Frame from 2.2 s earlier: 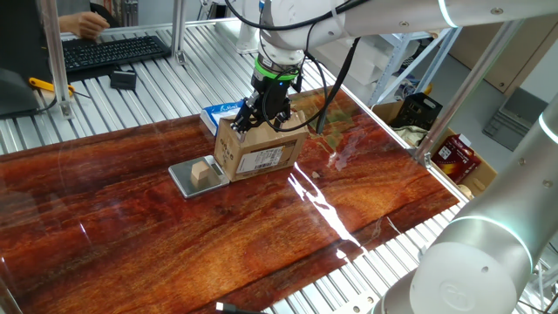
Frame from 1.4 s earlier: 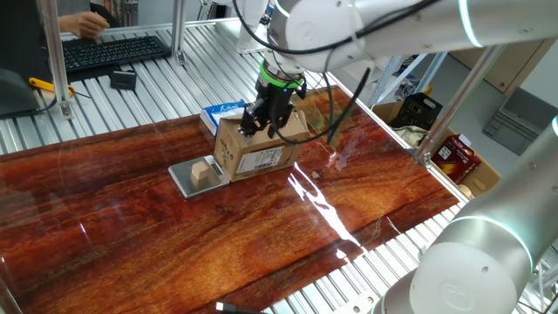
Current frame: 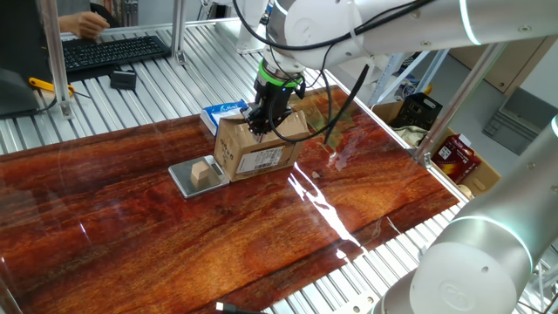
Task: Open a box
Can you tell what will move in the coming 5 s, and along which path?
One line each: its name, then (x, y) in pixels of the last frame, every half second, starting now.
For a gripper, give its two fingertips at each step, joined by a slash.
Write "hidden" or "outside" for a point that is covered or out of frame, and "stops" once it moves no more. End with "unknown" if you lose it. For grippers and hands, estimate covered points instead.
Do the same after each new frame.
gripper: (256, 141)/(256, 141) (253, 138)/(253, 138) (251, 128)/(251, 128) (249, 120)/(249, 120) (246, 114)/(246, 114) (244, 111)/(244, 111) (241, 111)/(241, 111) (238, 114)/(238, 114) (236, 119)/(236, 119) (233, 123)/(233, 123) (235, 125)/(235, 125)

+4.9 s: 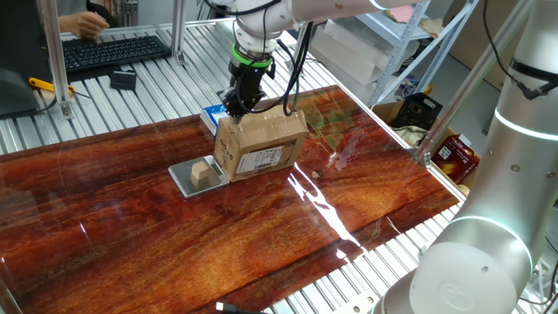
gripper: (234, 124)/(234, 124) (238, 127)/(238, 127) (246, 129)/(246, 129) (250, 129)/(250, 129) (256, 132)/(256, 132) (261, 137)/(261, 137) (262, 143)/(262, 143) (264, 147)/(264, 147) (262, 151)/(262, 151) stops

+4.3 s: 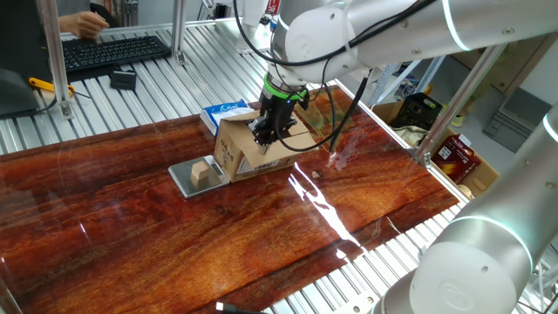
gripper: (261, 151)/(261, 151) (261, 152)/(261, 152) (260, 153)/(260, 153) (263, 150)/(263, 150) (263, 145)/(263, 145) (261, 137)/(261, 137) (257, 133)/(257, 133) (254, 127)/(254, 127) (250, 121)/(250, 121) (245, 115)/(245, 115) (240, 111)/(240, 111)

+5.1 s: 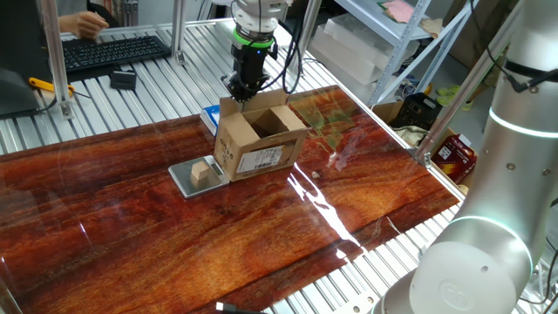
gripper: (239, 110)/(239, 110) (235, 104)/(235, 104) (234, 105)/(234, 105) (231, 109)/(231, 109) (230, 111)/(230, 111) stops

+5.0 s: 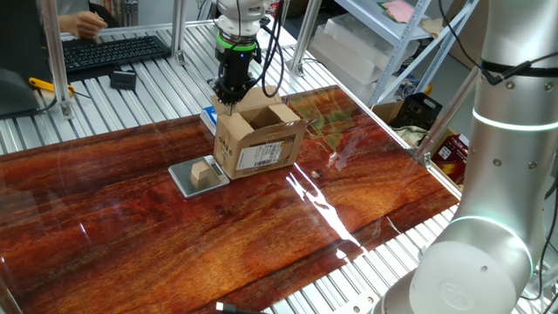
gripper: (228, 113)/(228, 113) (228, 114)/(228, 114) (231, 113)/(231, 113) (232, 105)/(232, 105) (229, 106)/(229, 106) (226, 109)/(226, 109) (225, 109)/(225, 109) (230, 106)/(230, 106) (238, 103)/(238, 103) (239, 107)/(239, 107) (243, 109)/(243, 109)

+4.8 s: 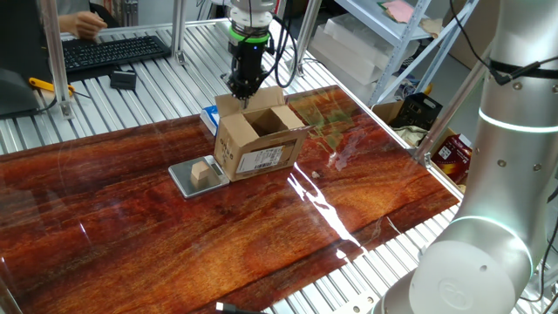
gripper: (242, 108)/(242, 108) (246, 113)/(246, 113) (249, 117)/(249, 117) (250, 121)/(250, 121) (248, 125)/(248, 125) (248, 128)/(248, 128) (249, 125)/(249, 125) (252, 122)/(252, 122) stops

